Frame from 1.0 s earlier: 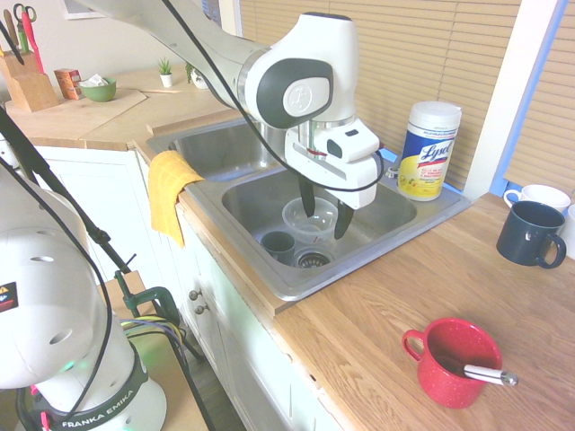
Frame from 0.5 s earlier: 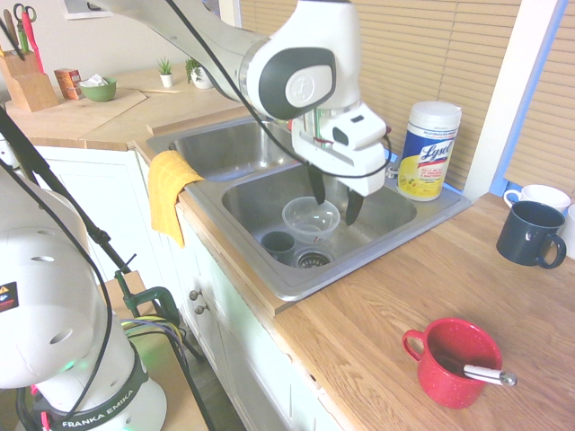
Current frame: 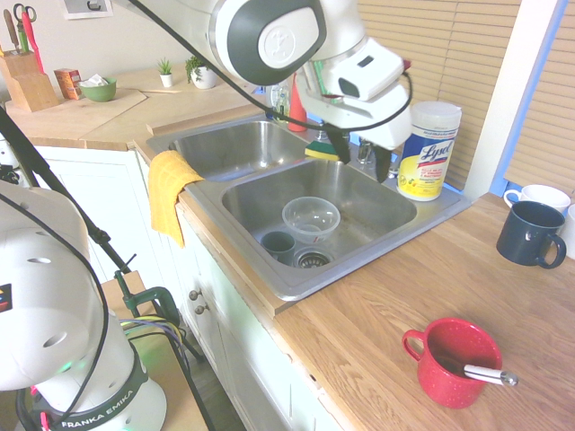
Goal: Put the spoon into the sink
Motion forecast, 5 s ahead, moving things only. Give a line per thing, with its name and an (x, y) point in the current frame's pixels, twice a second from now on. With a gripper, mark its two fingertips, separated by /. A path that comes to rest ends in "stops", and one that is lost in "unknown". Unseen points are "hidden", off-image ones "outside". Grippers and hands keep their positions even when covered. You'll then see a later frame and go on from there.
spoon with white handle: (475, 371) (475, 371) (475, 371) (475, 371) (475, 371) (475, 371) (471, 372) (466, 371) (472, 364) (476, 334) (479, 284)
red speckled mug: (455, 363) (455, 363) (455, 363) (455, 363) (455, 363) (455, 363) (455, 363) (456, 363) (477, 366) stops
gripper: (383, 178)/(351, 160) (446, 198)/(404, 174) (498, 277)/(437, 240) (562, 338)/(476, 292) (556, 365)/(470, 327) (532, 375)/(451, 339) (521, 379)/(459, 349) (501, 386)/(466, 368) (485, 370)/(482, 369) (497, 324)/(496, 324) (506, 280)/(506, 280)

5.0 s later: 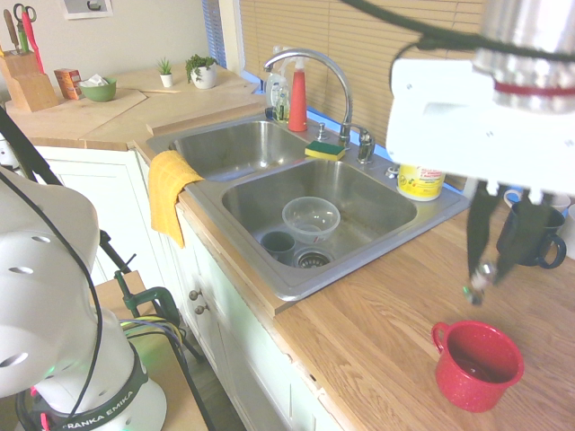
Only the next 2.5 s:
spoon with white handle: (479, 284) (424, 266) (369, 248) (327, 238) (334, 256) (338, 263)
gripper: (506, 280)/(506, 280) (380, 170)/(379, 170) (300, 191)/(300, 191) (333, 218)/(333, 218) (337, 241)/(336, 241) (344, 246)/(341, 246)

